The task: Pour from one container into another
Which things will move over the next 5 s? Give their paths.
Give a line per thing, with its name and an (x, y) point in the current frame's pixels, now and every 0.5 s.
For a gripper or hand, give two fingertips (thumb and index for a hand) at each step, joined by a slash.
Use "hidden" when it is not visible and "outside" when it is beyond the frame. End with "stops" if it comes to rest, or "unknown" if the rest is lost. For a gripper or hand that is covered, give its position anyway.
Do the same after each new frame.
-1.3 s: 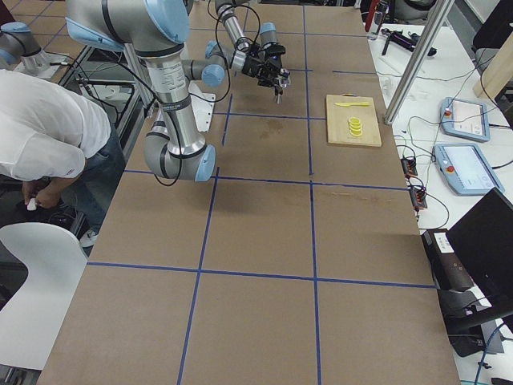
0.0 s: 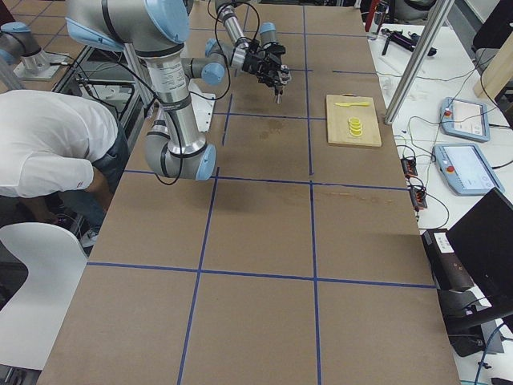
steel jigger: (278, 94) (278, 94) (278, 94) (278, 94) (283, 84) (283, 71) (282, 58) (282, 45) (288, 37) (285, 38) (281, 39)
hand on the left: (48, 216)/(55, 222) (64, 213)/(72, 220) (81, 211)/(88, 217) (97, 209)/(104, 215) (77, 177)/(79, 184) (83, 140)/(84, 147) (94, 103)/(95, 110) (104, 68)/(105, 75) outside outside outside
robot's left gripper: (281, 95)/(277, 96) (281, 95)/(276, 96) (280, 95)/(276, 96) (281, 94)/(277, 95) (285, 85)/(281, 86) (288, 72)/(284, 73) (283, 56)/(279, 57) (287, 42)/(283, 43) (292, 35)/(290, 36) (286, 38)/(285, 39) (282, 39)/(280, 41)

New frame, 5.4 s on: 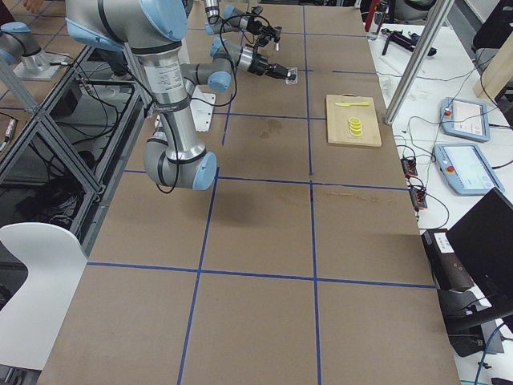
steel jigger: (277, 41) (273, 45) (269, 49) (266, 52) (264, 54) stops
hand on the right: (25, 6)/(30, 11) (29, 11)/(34, 17) (34, 17)/(39, 23) stops
robot's left gripper: (278, 41)/(277, 42) (271, 44)/(270, 46) (269, 45)/(268, 47) (269, 49)/(268, 51) (268, 53)/(266, 55) (267, 54)/(266, 56) stops

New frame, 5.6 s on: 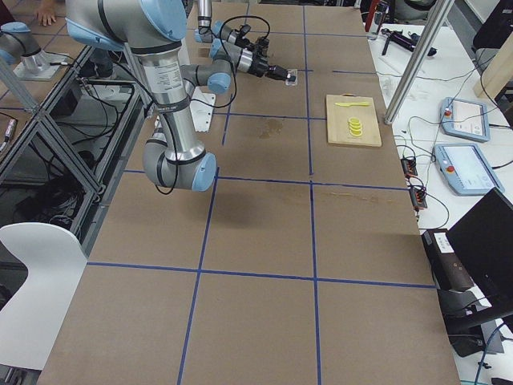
robot's left gripper: (266, 58)/(264, 60) (266, 58)/(264, 60) (266, 58)/(264, 60) (266, 57)/(263, 61) (266, 53)/(261, 61) (267, 50)/(261, 57) (268, 44)/(263, 51) (269, 34)/(262, 41) (275, 21)/(265, 29) (290, 16)/(279, 26) (304, 12)/(294, 22)

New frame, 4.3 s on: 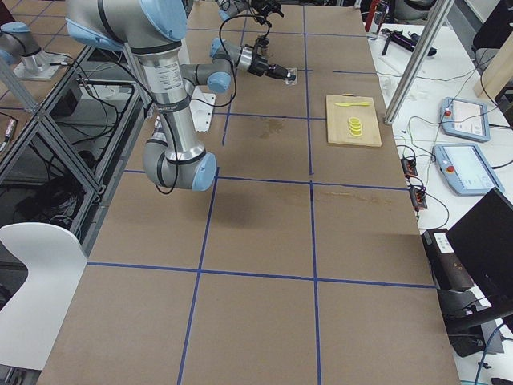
clear glass cup: (292, 77) (292, 77) (292, 77) (292, 77) (291, 77) (291, 78) (291, 81) (288, 103) (285, 124) (282, 145) (282, 159)
robot's left gripper: (283, 17)/(272, 27) (299, 14)/(288, 24) outside/(307, 7) outside outside/(301, 0) outside outside stops
robot's right gripper: (291, 80)/(295, 79) (291, 80)/(295, 79) (291, 80)/(295, 79) (291, 80)/(295, 79) (291, 80)/(295, 80) (291, 80)/(295, 80) (291, 83)/(294, 84) (289, 98)/(292, 101) (287, 121)/(290, 126) (286, 143)/(287, 150) (284, 161)/(285, 169)

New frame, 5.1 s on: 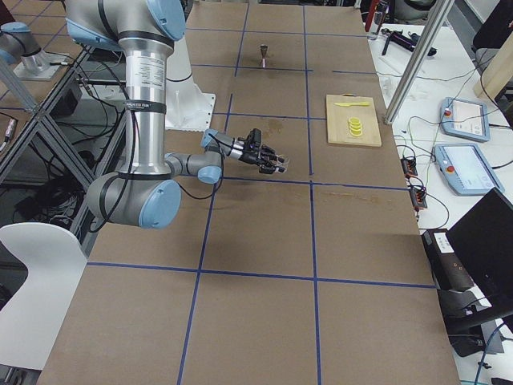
clear glass cup: (281, 164) (278, 170) (275, 177) (274, 179) (274, 179) (274, 179) (274, 179) (274, 179) (274, 179) hidden hidden
robot's right gripper: (284, 164)/(284, 173) (281, 172)/(281, 180) (278, 176)/(277, 184) (277, 175)/(277, 184) (275, 170)/(275, 186) (277, 166)/(277, 182) (278, 161)/(279, 176) (289, 169)/(291, 184) (309, 185)/(314, 201) (319, 203)/(328, 225) (305, 224)/(313, 249)

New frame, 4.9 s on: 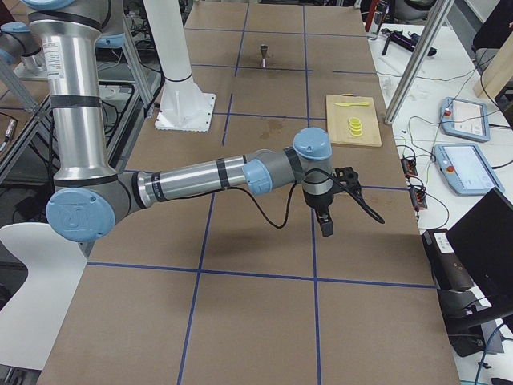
robot's right gripper: (314, 215)/(323, 240) (274, 245)/(277, 273) (261, 253)/(261, 281) (260, 253)/(260, 282) (260, 253)/(260, 282) (260, 253)/(260, 282) (260, 253)/(261, 281) (260, 252)/(261, 281) (261, 252)/(262, 281) (259, 255)/(259, 283) (257, 257)/(257, 286)

